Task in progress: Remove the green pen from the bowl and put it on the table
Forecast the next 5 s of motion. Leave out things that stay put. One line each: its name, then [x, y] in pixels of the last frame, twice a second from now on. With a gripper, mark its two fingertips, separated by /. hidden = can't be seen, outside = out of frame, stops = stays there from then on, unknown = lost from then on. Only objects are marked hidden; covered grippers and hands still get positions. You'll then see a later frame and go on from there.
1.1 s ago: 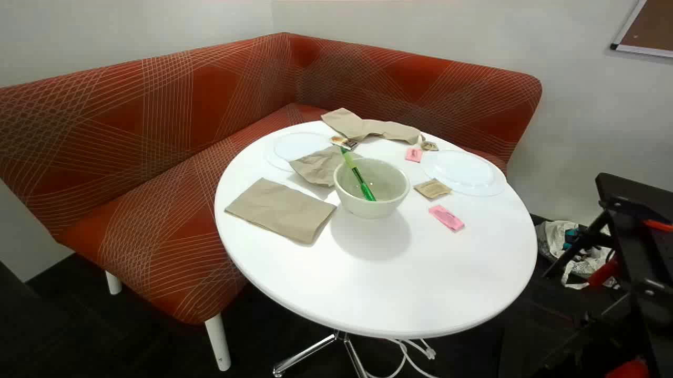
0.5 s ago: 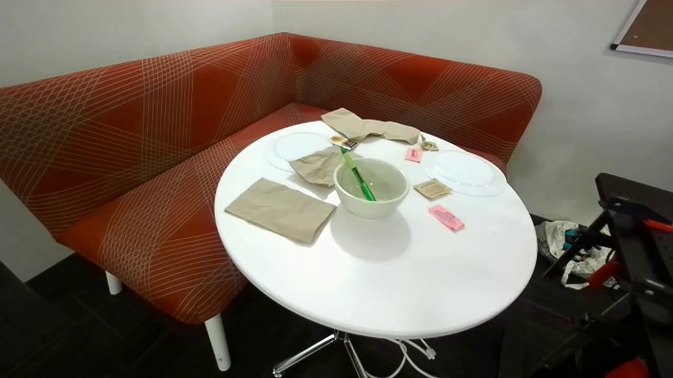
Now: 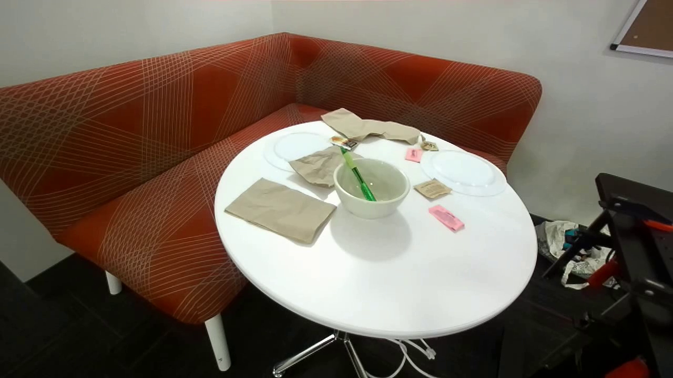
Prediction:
gripper: outside outside outside [521, 6]/outside [482, 34]/[434, 35] [439, 102]/[390, 114] [420, 138]/[376, 150] [409, 154]/[367, 166] [396, 163]/[355, 175] [377, 172]/[349, 179] [368, 176]/[344, 182]

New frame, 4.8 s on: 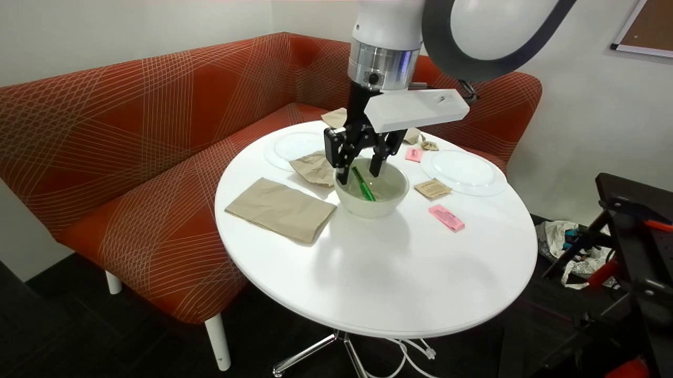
green pen: [360, 176] [358, 178] [365, 169] [385, 160] [429, 156] [464, 161] [464, 202] [458, 235] [426, 242] [412, 250] [401, 258]
gripper: [373, 173]/[344, 180] [358, 178]/[348, 181] [354, 171]/[349, 172] [377, 148]/[372, 148] [416, 137]/[411, 139] [448, 166]/[446, 171] [458, 217]/[462, 225] [433, 241]/[438, 248] [408, 249]/[412, 255] [396, 248]/[404, 259] [382, 227]/[408, 262]

